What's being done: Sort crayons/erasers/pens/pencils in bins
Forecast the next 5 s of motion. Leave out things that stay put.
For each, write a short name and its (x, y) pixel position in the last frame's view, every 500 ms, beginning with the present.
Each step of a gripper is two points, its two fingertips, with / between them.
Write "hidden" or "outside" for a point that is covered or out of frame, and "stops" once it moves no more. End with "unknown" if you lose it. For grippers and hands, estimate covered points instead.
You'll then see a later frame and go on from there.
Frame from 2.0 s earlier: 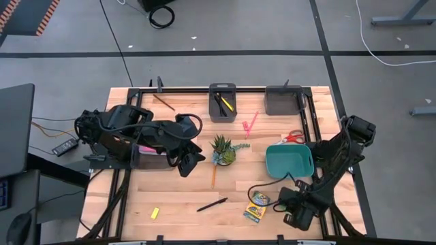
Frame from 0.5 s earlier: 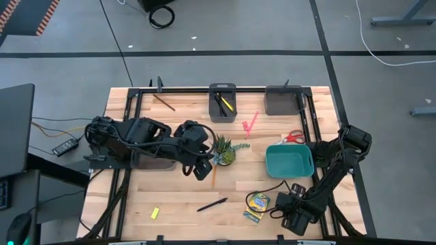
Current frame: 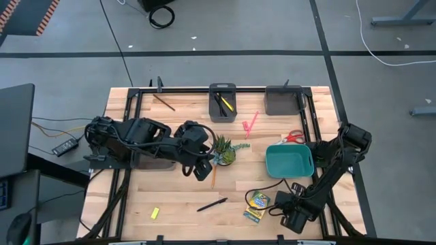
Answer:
robot's left gripper: (209, 148)/(214, 156) (209, 148)/(214, 156) (195, 168)/(198, 176) (179, 179)/(182, 187) (157, 194)/(162, 201) (142, 209)/(150, 213) (145, 212)/(156, 217) (148, 211)/(157, 215) (150, 212)/(159, 216) (151, 212)/(158, 215) (152, 213)/(156, 215)
robot's right gripper: (285, 208)/(286, 204) (287, 201)/(288, 197) (288, 166)/(291, 162) (283, 166)/(290, 159) (262, 179)/(269, 176) (270, 198)/(272, 190) (274, 201)/(276, 192) (271, 197)/(273, 188) (269, 194)/(271, 186) stops

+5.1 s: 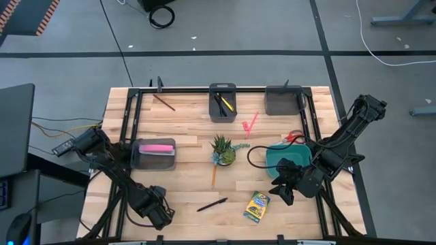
yellow eraser: hidden hidden (200, 163) (208, 137) (208, 123) (209, 122) (209, 122) (229, 122) (254, 122) hidden hidden
robot's left gripper: (152, 213)/(156, 215) (158, 210)/(162, 211) (193, 172)/(195, 173) (208, 136)/(209, 135) (209, 124)/(209, 122) (209, 122)/(209, 121) (210, 123)/(210, 121) (210, 124)/(211, 123) (202, 122)/(203, 122) (190, 110)/(191, 111) (189, 112)/(190, 113)
robot's right gripper: (269, 192)/(272, 184) (266, 188)/(269, 180) (248, 181)/(248, 173) (239, 154)/(240, 143) (229, 136)/(233, 124) (208, 129)/(213, 117) (207, 127)/(212, 116) (210, 123)/(211, 121) (250, 123)/(250, 122) (281, 149)/(282, 147) (285, 153)/(288, 148)

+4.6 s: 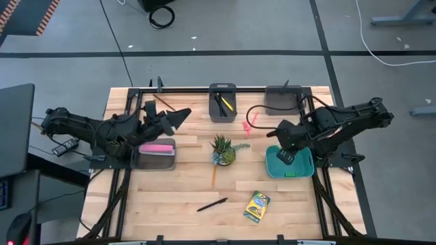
robot's left gripper: (190, 110)/(191, 110) (189, 112)/(190, 113) (190, 110)/(190, 111) (197, 114)/(198, 114) (194, 133)/(196, 134) (193, 148)/(194, 150) (199, 169)/(202, 171) (207, 175)/(211, 177) (208, 177)/(214, 178) stops
robot's right gripper: (284, 150)/(285, 148) (285, 153)/(288, 147) (267, 143)/(272, 137) (251, 150)/(256, 144) (245, 159)/(250, 153) (244, 159)/(249, 153) (249, 159)/(255, 154) (275, 149)/(279, 143) (283, 135)/(287, 130) stops

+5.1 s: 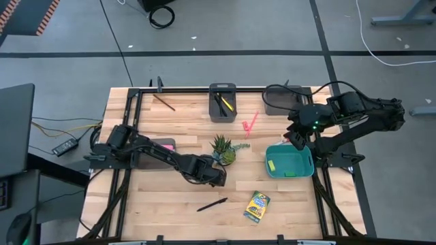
orange pencil: (215, 171) (215, 171) (215, 171) (212, 170) (204, 161) (201, 158) (201, 158) (201, 158) (201, 158) (200, 157) (204, 151)
robot's left gripper: (209, 179)/(214, 180) (211, 182)/(215, 183) (209, 189)/(214, 190) (206, 185)/(211, 186) (198, 176)/(200, 177) (190, 174)/(192, 175) (191, 173)/(192, 174) (188, 172)/(194, 176) (188, 173)/(192, 176) (188, 172)/(189, 172) (191, 163)/(192, 163)

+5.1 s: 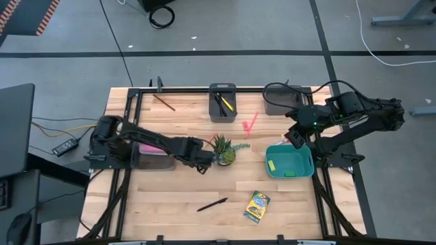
orange pencil: (204, 149) (205, 149) (205, 148) (205, 148) (206, 146) (206, 146) (206, 146) (209, 145) stops
robot's left gripper: (192, 159)/(192, 159) (193, 148)/(194, 148) (191, 161)/(194, 165) (192, 166)/(196, 169) (193, 161)/(196, 163) (192, 158)/(195, 161) (190, 161)/(192, 162) (194, 161)/(195, 161) (198, 153)/(198, 153) (198, 154)/(198, 154) (197, 156)/(198, 157)
robot's right gripper: (285, 136)/(289, 131) (279, 136)/(283, 131) (277, 139)/(281, 133) (277, 139)/(281, 134) (277, 140)/(281, 134) (272, 137)/(276, 132) (256, 140)/(259, 134) (254, 128)/(258, 124) (253, 126)/(257, 121) (252, 124)/(256, 118) (243, 127)/(242, 119)

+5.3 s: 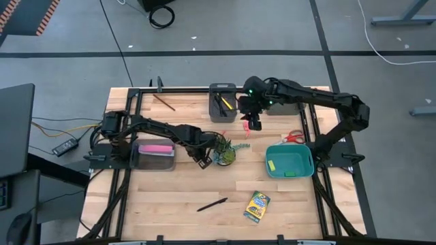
dark gray bin with pens: (222, 103) (222, 103) (222, 103) (222, 103) (222, 103) (221, 103) (221, 104) (221, 104) (220, 104) (214, 104) (206, 104)
robot's left gripper: (198, 155)/(200, 158) (196, 151)/(197, 152) (197, 146)/(197, 146) (195, 142)/(196, 142) (197, 141)/(197, 141) (199, 140)/(199, 140) (198, 140)/(198, 140) (197, 140)/(197, 140) (199, 136)/(200, 136) (204, 128)/(205, 128) (200, 124)/(201, 124)
robot's right gripper: (241, 120)/(241, 113) (240, 122)/(238, 117) (234, 126)/(232, 122) (233, 131)/(231, 127) (235, 133)/(233, 129) (230, 131)/(228, 126) (228, 131)/(226, 126) (235, 129)/(235, 124) (238, 113)/(239, 108) (224, 113)/(224, 108) (230, 126)/(229, 121)

